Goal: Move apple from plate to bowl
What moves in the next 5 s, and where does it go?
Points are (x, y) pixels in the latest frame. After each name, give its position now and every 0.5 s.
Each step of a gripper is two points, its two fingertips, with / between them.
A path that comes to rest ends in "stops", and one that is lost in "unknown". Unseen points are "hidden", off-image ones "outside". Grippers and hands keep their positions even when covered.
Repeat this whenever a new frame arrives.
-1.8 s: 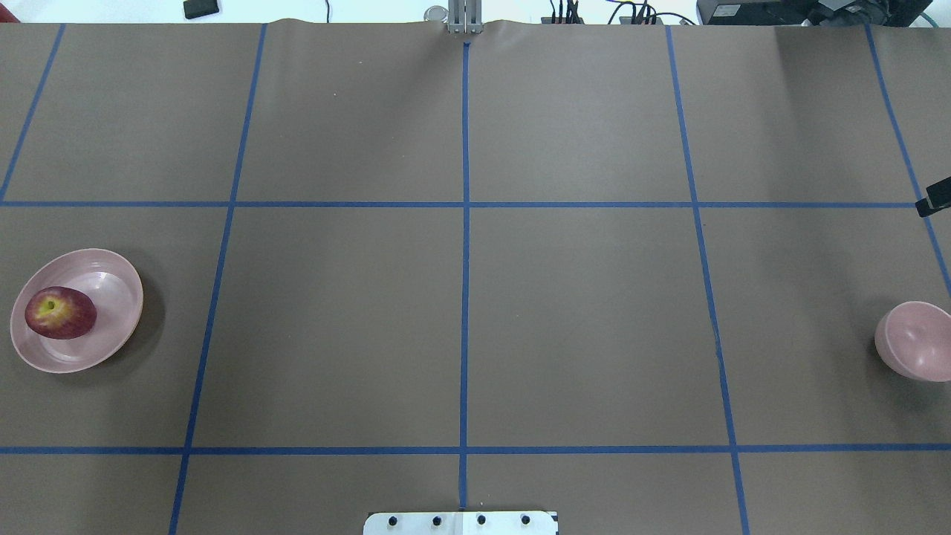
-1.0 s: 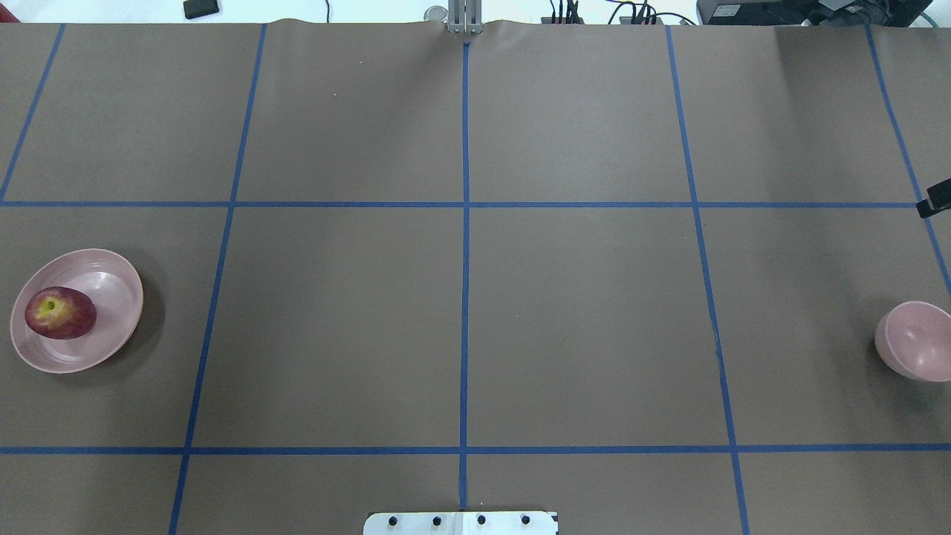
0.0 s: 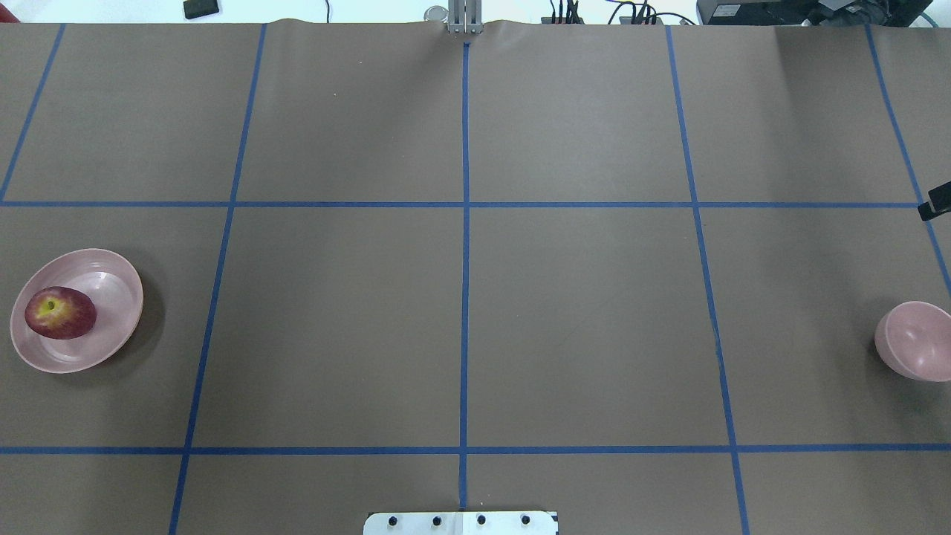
small pink bowl: (917, 340) (917, 340) (917, 340) (917, 340) (917, 340) (914, 338) (846, 309) (683, 255) (519, 201) (472, 194) (468, 197)
robot's right gripper: (927, 216)/outside outside outside (933, 327)/outside (935, 339)/outside (947, 343)/outside (911, 311)/(913, 311) (719, 216)/(721, 217) (536, 207)/(539, 208) (504, 215)/(506, 216) (500, 216)/(503, 217)

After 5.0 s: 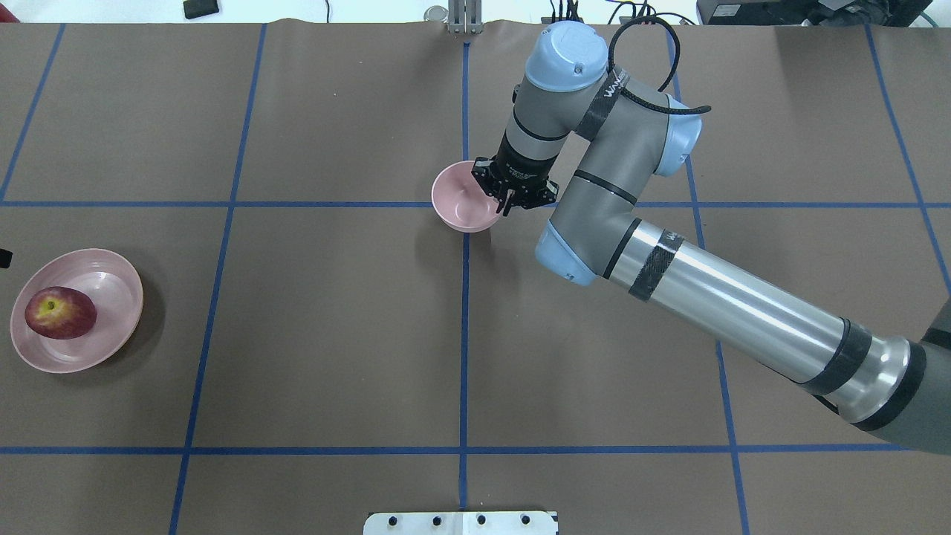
red apple: (61, 312) (61, 312) (61, 312) (63, 311) (79, 307) (94, 303) (159, 275) (322, 206) (464, 169) (474, 189) (474, 204)
robot's left gripper: outside outside/(27, 301) (6, 305)/(64, 318) (17, 312)/(73, 326) (24, 315)/(78, 328) (39, 318)/(85, 328) (112, 282)/(156, 289) (294, 210)/(345, 207) (433, 173)/(481, 166) (447, 192)/(493, 187) (447, 205)/(494, 200)
robot's right gripper: (500, 216)/(503, 217) (487, 211)/(512, 220) (497, 202)/(549, 220) (506, 202)/(558, 221) (533, 193)/(585, 212) (679, 168)/(732, 189) (837, 196)/(892, 206) (875, 209)/(930, 215) stops

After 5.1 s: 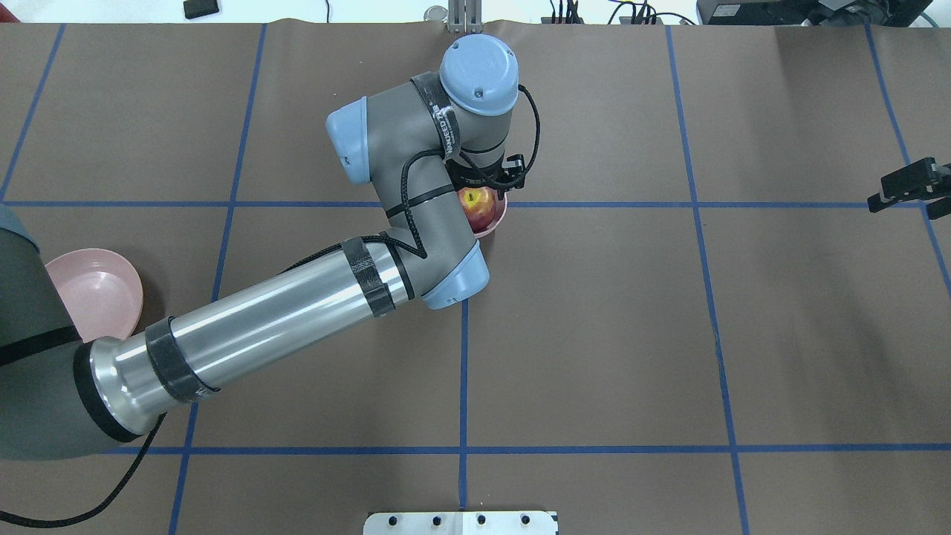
robot's left gripper: (446, 207)/(494, 202) (442, 206)/(497, 201) (339, 218)/(398, 216) (110, 221)/(172, 238) outside/(3, 242) outside outside outside outside stops
robot's right gripper: (874, 207)/(929, 213) (874, 207)/(928, 212) (879, 200)/(933, 206) (908, 194)/outside (938, 193)/outside (938, 196)/outside (938, 195)/outside (935, 191)/outside stops

